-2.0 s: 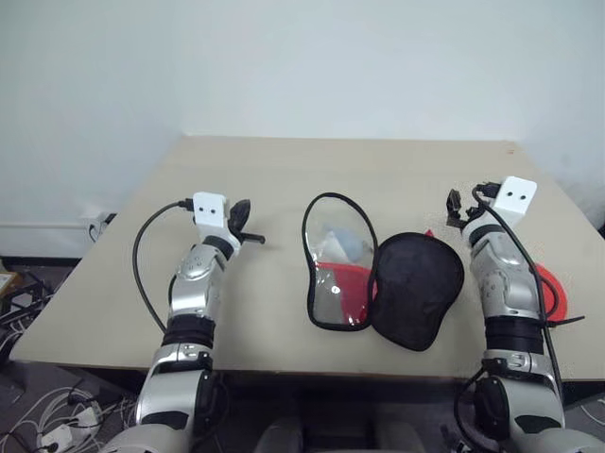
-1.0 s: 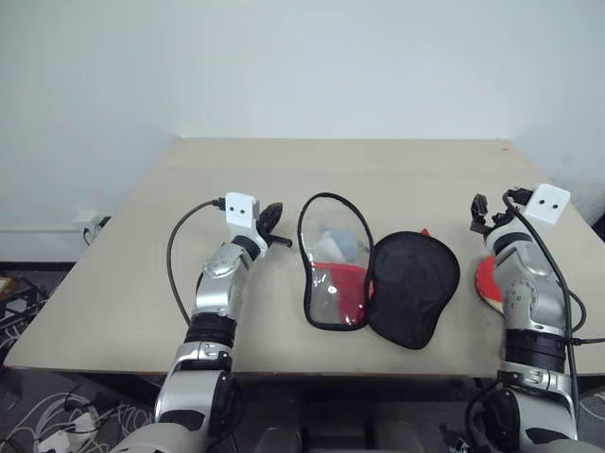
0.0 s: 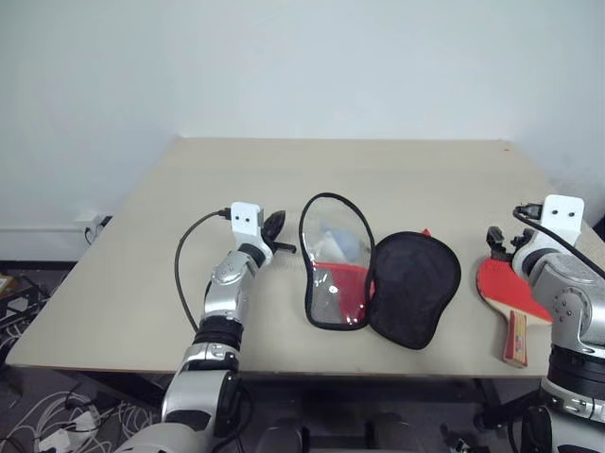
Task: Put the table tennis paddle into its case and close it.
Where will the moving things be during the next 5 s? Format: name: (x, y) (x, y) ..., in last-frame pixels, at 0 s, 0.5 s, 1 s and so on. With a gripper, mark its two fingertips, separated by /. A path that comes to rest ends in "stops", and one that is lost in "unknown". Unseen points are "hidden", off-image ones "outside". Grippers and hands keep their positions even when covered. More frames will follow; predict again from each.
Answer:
red table tennis paddle: (518, 298) (518, 298) (518, 298) (518, 298) (518, 298) (518, 298) (518, 298) (515, 288) (514, 270) (475, 242) (432, 268)
left gripper: (285, 210)/(280, 223) (294, 210)/(288, 224) (297, 210)/(291, 224) (301, 212)/(295, 226) (304, 213)/(298, 226) stops
right gripper: (493, 228)/(525, 232) (485, 259)/(519, 257) (499, 265)/(531, 263) (502, 288)/(534, 286) (494, 310)/(527, 308) (491, 318)/(523, 316) (502, 320)/(520, 318) (501, 310)/(517, 308) (500, 292)/(516, 290) (470, 270)/(485, 268) (427, 293)/(441, 289)

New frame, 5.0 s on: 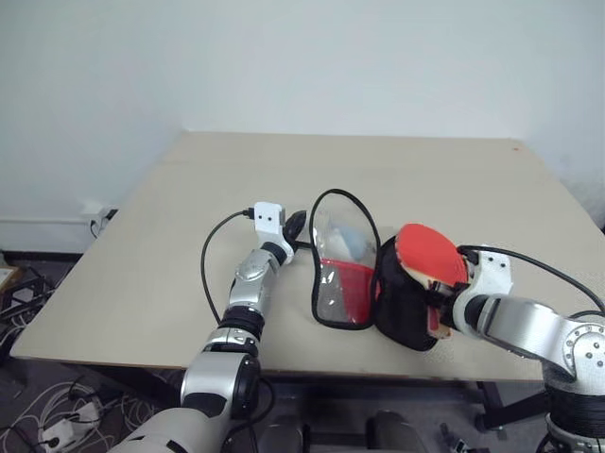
red table tennis paddle: (432, 268) (429, 269) (428, 272) (424, 271) (420, 267) (423, 275) stops
black and red paddle case: (388, 277) (389, 276) (389, 276) (389, 275) (389, 273) (390, 274) (393, 273) (399, 272) (413, 276) (422, 284) (422, 284)
left gripper: (306, 210)/(301, 225) (306, 211)/(300, 225) (307, 211)/(301, 225) (306, 210)/(301, 225) (306, 210)/(301, 224) (304, 210)/(300, 224) (320, 215)/(314, 228) (345, 226)/(337, 237) (381, 250)/(372, 259) (403, 278)/(391, 284) (376, 281)/(368, 286)
right gripper: (427, 293)/(441, 289) (423, 294)/(437, 289) (421, 295)/(435, 291) (417, 294)/(431, 291) (411, 293)/(425, 289) (407, 294)/(432, 286) (416, 262)/(442, 256) (432, 233)/(457, 230) (461, 221)/(486, 221) (485, 218)/(509, 218) (471, 220)/(493, 223)

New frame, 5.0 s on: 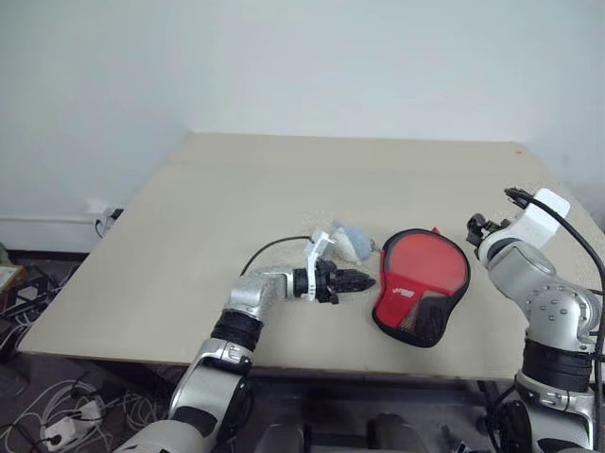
red table tennis paddle: (423, 275) (423, 275) (423, 275) (423, 275) (423, 275) (423, 275) (423, 275) (418, 270) (413, 266) (405, 264) (386, 269)
black and red paddle case: (422, 284) (422, 284) (422, 284) (422, 284) (422, 284) (423, 284) (424, 284) (418, 279) (412, 275) (403, 273) (383, 277)
blue plush zipper charm: (351, 243) (351, 243) (351, 243) (351, 243) (351, 243) (351, 243) (351, 243) (350, 242) (349, 242) (344, 242) (330, 242)
left gripper: (376, 281)/(368, 286) (373, 293)/(366, 296) (387, 305)/(378, 308) (388, 308)/(381, 311) (388, 310)/(383, 311) (389, 310)/(386, 311) (389, 307)/(385, 309) (380, 299)/(377, 301) (372, 291)/(369, 293) (361, 288)/(358, 290) (339, 296)/(336, 298)
right gripper: (471, 220)/(493, 223) (466, 226)/(489, 228) (469, 229)/(492, 232) (465, 233)/(489, 235) (455, 237)/(482, 237) (442, 243)/(472, 243) (440, 251)/(469, 248) (440, 261)/(468, 255) (440, 271)/(467, 262) (439, 276)/(465, 265) (438, 276)/(463, 264)

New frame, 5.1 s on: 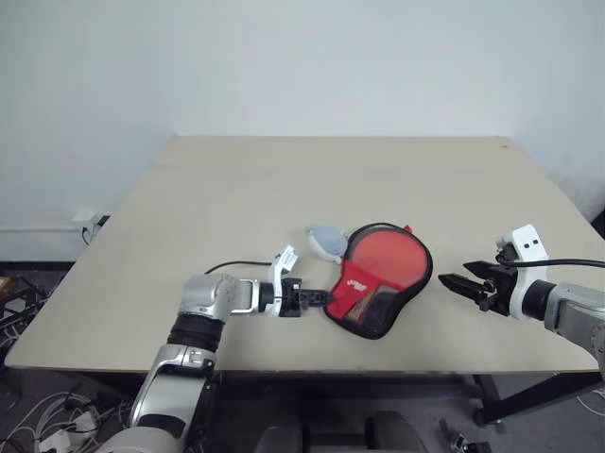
red table tennis paddle: (383, 270) (372, 286) (367, 294) (365, 297) (366, 296) (366, 296) (367, 296) (369, 296) (367, 296) (360, 294) (361, 296)
black and red paddle case: (379, 278) (369, 296) (364, 307) (363, 309) (364, 308) (364, 308) (365, 308) (368, 308) (365, 307) (357, 304) (358, 307)
left gripper: (335, 298)/(332, 300) (322, 319)/(320, 321) (318, 331)/(316, 333) (317, 337)/(314, 338) (321, 331)/(316, 333) (320, 312)/(314, 315) (333, 272)/(326, 271) (388, 277)/(376, 261) (371, 275)/(357, 259) (371, 266)/(356, 251) (382, 264)/(369, 249)
right gripper: (438, 277)/(463, 264) (434, 277)/(458, 264) (430, 280)/(453, 267) (427, 284)/(449, 270) (425, 285)/(448, 271) (425, 284)/(448, 270) (425, 277)/(449, 265) (425, 267)/(450, 256) (425, 265)/(450, 254) (424, 264)/(449, 252) (419, 264)/(443, 251)

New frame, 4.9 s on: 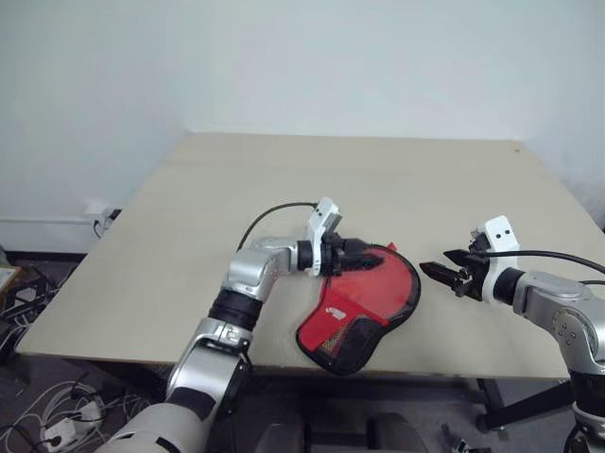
left gripper: (384, 260)/(371, 245) (377, 283)/(365, 262) (374, 290)/(362, 268) (373, 285)/(360, 264) (373, 282)/(361, 265) (373, 273)/(363, 271) (381, 283)/(370, 279) (384, 286)/(372, 282) (384, 286)/(372, 282) (382, 286)/(370, 282) (378, 250)/(367, 252)
right gripper: (420, 264)/(443, 252) (417, 262)/(441, 249) (416, 260)/(440, 248) (416, 260)/(440, 247) (414, 262)/(437, 249) (411, 261)/(435, 248) (406, 251)/(430, 240) (390, 228)/(412, 220) (349, 237)/(366, 229) (330, 237)/(346, 232) (357, 220)/(372, 215)

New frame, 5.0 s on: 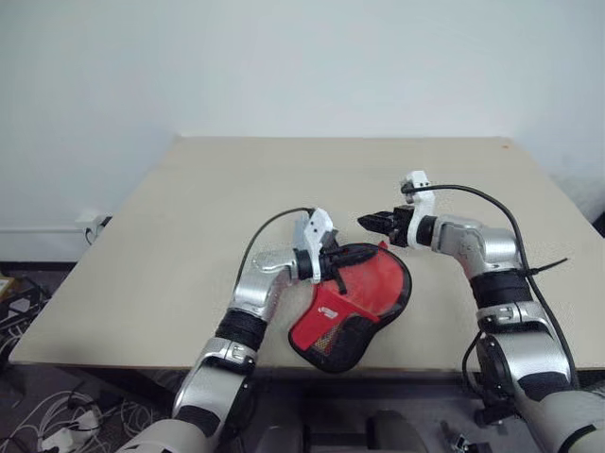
blue plush zipper charm: (312, 243) (312, 243) (312, 243) (312, 243) (310, 243) (310, 243) (314, 241) (320, 235) (323, 231) (326, 227) (324, 225)
left gripper: (378, 250)/(367, 252) (336, 209)/(328, 217) (303, 202)/(297, 213) (290, 205)/(285, 215) (296, 233)/(290, 240) (309, 254)/(291, 247) (312, 248)/(297, 243) (317, 243)/(303, 238) (319, 239)/(309, 235) (322, 235)/(314, 233) (322, 231)/(317, 230)
right gripper: (357, 220)/(372, 215) (365, 246)/(380, 241) (353, 268)/(365, 265) (349, 270)/(358, 268) (347, 269)/(356, 268) (346, 269)/(355, 268) (348, 269)/(356, 268) (346, 273)/(355, 271) stops

